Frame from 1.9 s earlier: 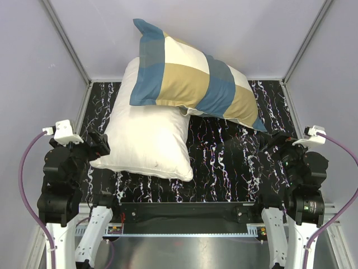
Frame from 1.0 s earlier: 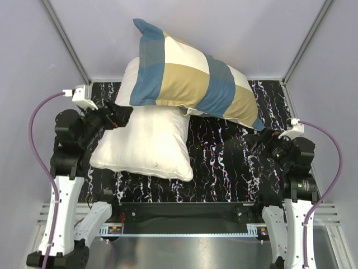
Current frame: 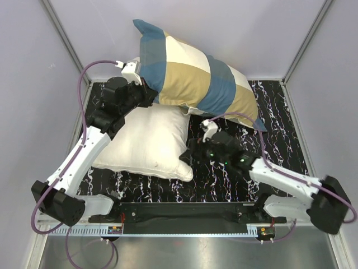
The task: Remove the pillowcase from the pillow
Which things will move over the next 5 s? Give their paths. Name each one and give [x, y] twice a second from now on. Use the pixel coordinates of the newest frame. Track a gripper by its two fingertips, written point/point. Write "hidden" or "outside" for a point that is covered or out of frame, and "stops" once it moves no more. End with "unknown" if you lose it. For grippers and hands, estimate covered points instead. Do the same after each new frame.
pillow in checked pillowcase: [194, 80] [197, 85] [200, 91] [203, 98] [202, 105] [201, 107] [209, 106] [219, 106] [231, 111] [238, 115] [240, 116]
white pillow with red logo: [147, 124] [142, 121] [138, 117] [136, 116] [136, 116] [136, 116] [136, 116] [136, 116] [137, 115] [133, 106] [130, 106]
robot's left gripper: [157, 92]/[157, 92] [176, 100]/[176, 100] [175, 107]/[175, 107] [184, 111]/[184, 111] [188, 124]/[188, 124] [193, 131]/[193, 131] [188, 134]/[197, 147] [138, 132]/[158, 137] [130, 147]/[143, 147] [121, 127]/[121, 127] [118, 108]/[139, 108]
robot's right gripper: [180, 158]/[194, 153] [136, 165]/[150, 157] [152, 170]/[165, 159] [195, 154]/[212, 147] [199, 138]/[221, 130] [192, 138]/[212, 126] [201, 125]/[201, 125] [239, 116]/[239, 116] [248, 117]/[248, 117] [269, 119]/[269, 119] [268, 121]/[268, 121]

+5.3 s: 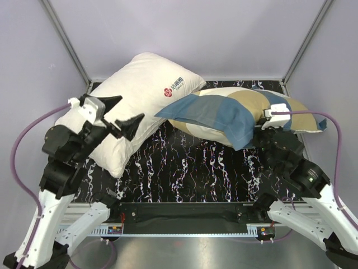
pillow in checked pillowcase: [241, 117] [239, 113] [237, 114] [240, 116] [217, 111] [202, 110] [188, 101] [171, 87] [165, 90] [160, 92] [163, 99]
robot's left gripper: [123, 96]/[144, 112] [174, 121]/[183, 145] [181, 103]/[193, 125] [195, 117]/[196, 118] [185, 118]/[185, 118] [168, 105]/[168, 105] [153, 96]/[153, 96] [143, 51]/[143, 51] [136, 50]/[136, 50] [134, 55]/[134, 55] [132, 66]/[132, 66]
robot's right gripper: [254, 121]/[254, 121] [238, 116]/[238, 116] [232, 119]/[232, 119] [230, 122]/[230, 122] [220, 99]/[243, 92] [232, 105]/[258, 101] [249, 119]/[274, 120] [237, 134]/[260, 133] [223, 129]/[244, 124] [215, 136]/[229, 130] [226, 128]/[226, 128]

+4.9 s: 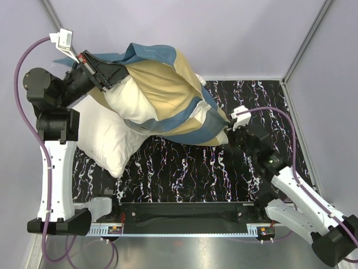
pillow in checked pillowcase: [159, 96] [192, 120] [192, 124] [192, 123] [191, 120] [188, 117] [194, 124] [203, 134] [209, 143] stops
robot's left gripper: [132, 65]/[132, 65] [132, 106]/[132, 106] [138, 121]/[138, 121] [138, 121]/[138, 121] [137, 119]/[137, 119] [135, 119]/[137, 119] [135, 119]/[135, 119] [149, 132]/[149, 132] [155, 140]/[158, 141] [136, 122]/[155, 127] [147, 128]/[166, 133]
robot's right gripper: [225, 129]/[225, 129] [263, 100]/[263, 100] [249, 98]/[249, 98] [234, 93]/[255, 94] [229, 126]/[246, 130] [219, 133]/[231, 137] [226, 130]/[226, 130] [245, 137]/[245, 137] [250, 149]/[250, 149] [242, 147]/[242, 147] [231, 146]/[245, 151]

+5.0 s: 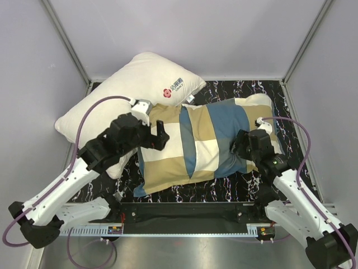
pillow in checked pillowcase: [206, 142] [205, 142] [205, 142] [205, 142] [205, 142] [205, 142] [205, 142] [205, 142] [205, 143] [210, 147] [221, 154]
robot's left gripper: [149, 130]/[168, 136] [171, 142]/[191, 150] [170, 138]/[189, 141] [180, 140]/[180, 140] [175, 135]/[175, 135] [173, 139]/[173, 139] [170, 139]/[190, 144] [180, 143]/[182, 143] [172, 140]/[172, 140] [164, 139]/[164, 139] [139, 140]/[139, 140]
robot's right gripper: [230, 146]/[246, 151] [245, 132]/[265, 137] [248, 140]/[268, 144] [246, 142]/[266, 146] [242, 142]/[262, 146] [215, 138]/[232, 138] [194, 139]/[211, 136] [196, 139]/[213, 138] [200, 141]/[214, 140] [219, 137]/[219, 137] [249, 142]/[249, 142]

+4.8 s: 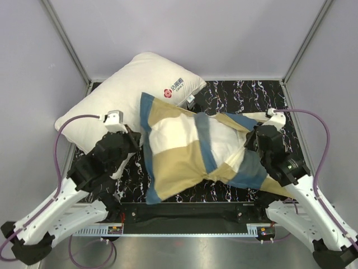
pillow in checked pillowcase: [213, 150] [230, 159] [230, 159] [230, 159] [209, 154] [213, 154] [214, 153] [214, 153] [213, 153] [210, 150] [207, 144]
robot's left gripper: [141, 133]/[141, 133] [152, 143]/[152, 143] [187, 150]/[205, 155] [205, 158]/[205, 158] [173, 144]/[173, 144] [173, 157]/[173, 157] [176, 156]/[176, 156] [175, 156]/[175, 156] [174, 156]/[174, 156] [168, 151]/[168, 151] [158, 145]/[158, 145]
robot's right gripper: [247, 134]/[247, 134] [246, 142]/[246, 142] [240, 140]/[240, 140] [240, 140]/[240, 140] [241, 140]/[241, 140] [238, 143]/[240, 143] [221, 126]/[240, 125] [186, 154]/[206, 148] [191, 163]/[210, 159] [198, 152]/[198, 152] [212, 137]/[212, 137]

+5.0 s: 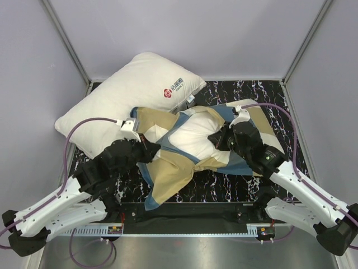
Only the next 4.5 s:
pillow in checked pillowcase: [206, 145] [221, 141] [224, 139] [224, 137] [223, 139] [224, 137] [224, 137] [224, 137] [227, 135] [230, 134]
robot's left gripper: [158, 144]/[158, 144] [157, 142]/[175, 146] [176, 155]/[194, 160] [187, 161]/[187, 161] [155, 158]/[155, 158] [162, 160]/[165, 160] [184, 152]/[203, 157] [191, 160]/[191, 160] [161, 161]/[161, 161] [159, 156]/[173, 159]
robot's right gripper: [212, 137]/[212, 137] [216, 142]/[216, 142] [213, 140]/[213, 140] [214, 139]/[214, 139] [211, 138]/[211, 138] [217, 136]/[217, 136] [218, 137]/[218, 137] [219, 138]/[219, 138] [217, 138]/[217, 138] [229, 137]/[229, 137]

